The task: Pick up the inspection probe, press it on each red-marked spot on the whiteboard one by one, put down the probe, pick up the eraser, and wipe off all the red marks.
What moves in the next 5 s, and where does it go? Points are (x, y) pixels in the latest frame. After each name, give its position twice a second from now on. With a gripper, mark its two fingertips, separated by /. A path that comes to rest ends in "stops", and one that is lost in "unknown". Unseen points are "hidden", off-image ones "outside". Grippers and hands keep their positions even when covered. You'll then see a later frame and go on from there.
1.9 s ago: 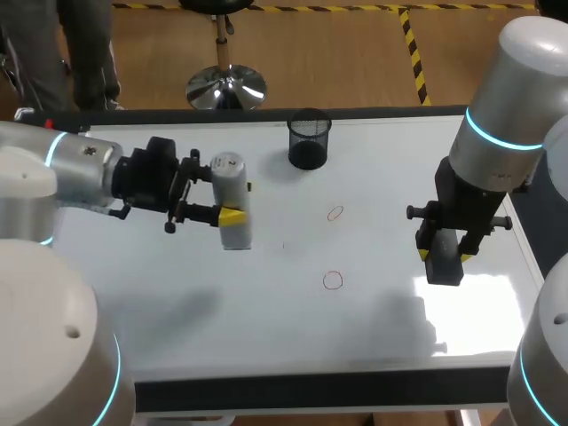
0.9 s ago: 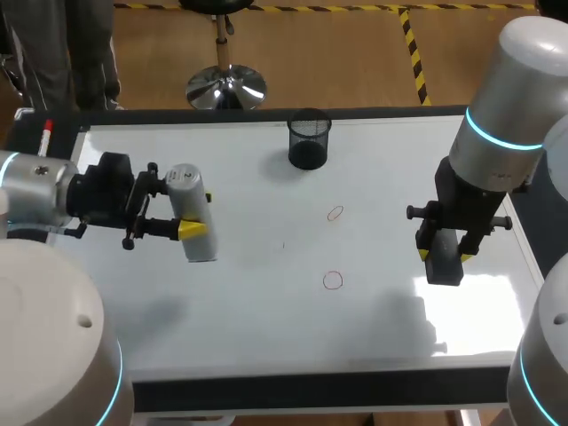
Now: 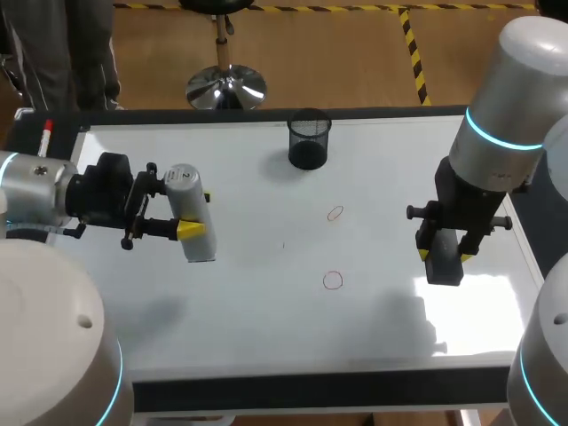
black whiteboard eraser: (443, 255) (433, 268) (409, 282) (371, 288) (333, 288) (314, 290) (307, 293) (300, 296) (306, 296) (330, 291) (358, 284)
robot's right gripper: (424, 259)/(451, 262) (416, 271)/(443, 275) (394, 283)/(421, 290) (354, 289)/(381, 293) (317, 289)/(343, 292) (293, 292)/(319, 294) (280, 296)/(306, 297) (281, 300)/(306, 302) (292, 299)/(318, 300) (316, 294)/(341, 297) (343, 288)/(368, 293)

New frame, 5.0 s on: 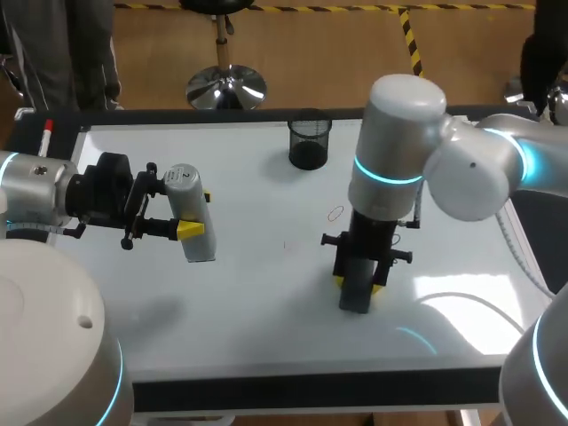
black whiteboard eraser: (358, 284) (341, 282) (325, 280) (309, 279) (316, 276) (323, 274) (351, 272) (377, 272) (400, 262) (410, 252) (412, 250)
robot's right gripper: (343, 288)/(368, 293) (350, 280)/(375, 285) (321, 278)/(346, 282) (295, 282)/(320, 284) (289, 282)/(314, 284) (308, 280)/(333, 282) (337, 280)/(362, 282) (362, 278)/(386, 281) (384, 268)/(409, 270) (393, 256)/(419, 258) (396, 254)/(422, 256)

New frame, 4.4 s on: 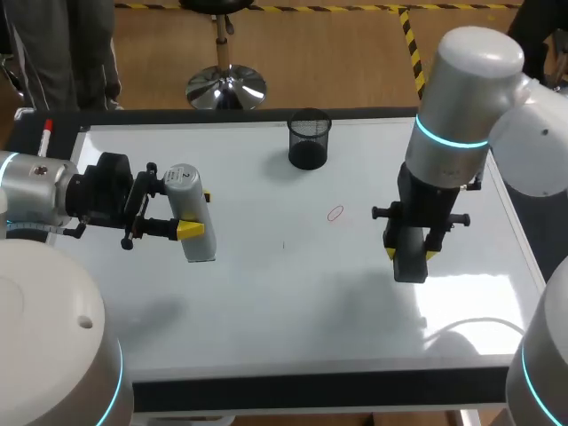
silver inspection probe: (191, 213) (191, 213) (194, 211) (208, 203) (223, 194) (238, 185) (266, 176) (290, 167) (311, 167) (326, 169) (330, 172)
robot's left gripper: (210, 197)/(204, 223) (210, 197)/(204, 223) (210, 197)/(204, 223) (214, 193)/(209, 219) (235, 182)/(229, 207) (257, 171)/(252, 193) (283, 162)/(279, 184) (307, 152)/(303, 174) (327, 155)/(323, 175) (343, 156)/(340, 176) (345, 158)/(342, 177)

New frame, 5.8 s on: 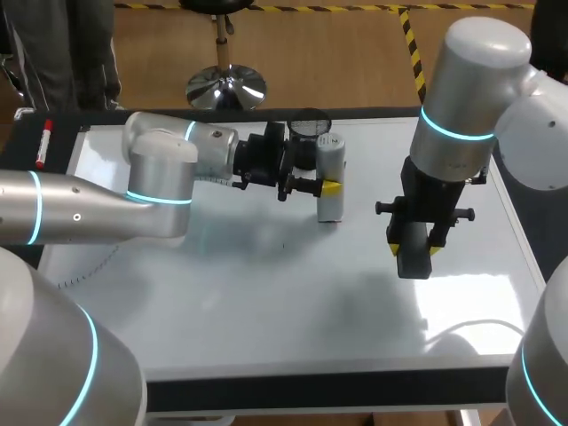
silver inspection probe: (330, 178) (332, 179) (334, 181) (335, 181) (335, 182) (335, 182) (335, 182) (335, 182) (336, 178) (337, 172) (338, 160)
robot's left gripper: (346, 165)/(343, 184) (346, 169)/(344, 187) (350, 170)/(347, 188) (350, 170)/(348, 188) (351, 171)/(348, 189) (350, 171)/(348, 189) (350, 171)/(348, 189) (351, 171)/(348, 189) (352, 170)/(349, 188) (350, 159)/(348, 178) (354, 147)/(352, 166)

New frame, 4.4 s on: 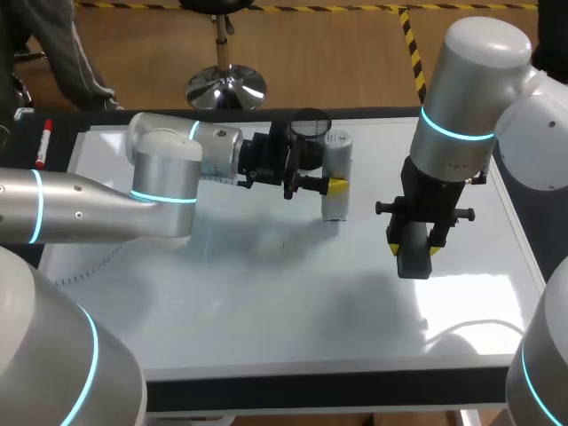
silver inspection probe: (336, 175) (338, 162) (330, 153) (312, 148) (290, 143) (262, 137) (239, 137) (222, 140) (212, 142) stops
black whiteboard eraser: (413, 248) (413, 248) (413, 248) (413, 248) (413, 248) (413, 248) (413, 248) (413, 248) (412, 247) (409, 244) (391, 237)
robot's left gripper: (352, 162)/(350, 181) (353, 150)/(350, 168) (348, 140)/(346, 158) (328, 135)/(325, 153) (306, 129)/(302, 147) (278, 122)/(275, 141) (254, 122)/(251, 141) (232, 125)/(230, 144) (228, 127)/(225, 146) stops
robot's right gripper: (396, 254)/(422, 256) (396, 254)/(422, 256) (396, 254)/(422, 256) (396, 254)/(422, 256) (396, 254)/(422, 256) (396, 254)/(422, 256) (396, 254)/(422, 256) (396, 254)/(422, 256) (396, 254)/(422, 256) (396, 253)/(422, 255) (378, 243)/(403, 243)

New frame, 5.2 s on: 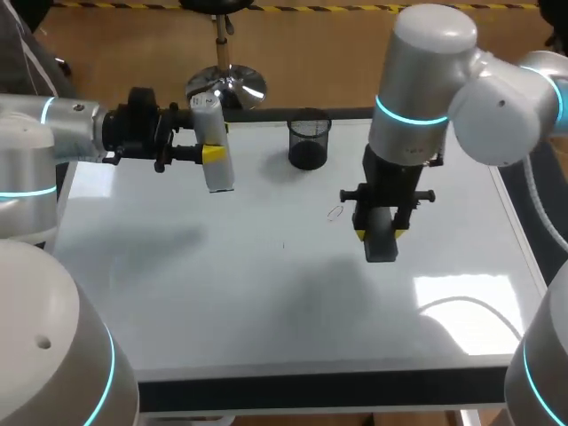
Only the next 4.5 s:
black whiteboard eraser: (379, 233) (343, 226) (317, 222) (306, 214) (304, 212) (305, 212) (314, 210) (322, 207) (325, 206) (328, 204)
robot's right gripper: (365, 240)/(390, 240) (328, 232)/(353, 231) (302, 229)/(326, 225) (291, 221)/(314, 219) (289, 219)/(311, 218) (291, 220)/(312, 219) (298, 218)/(320, 217) (321, 218)/(343, 218) (338, 215)/(360, 216) (310, 213)/(332, 212)

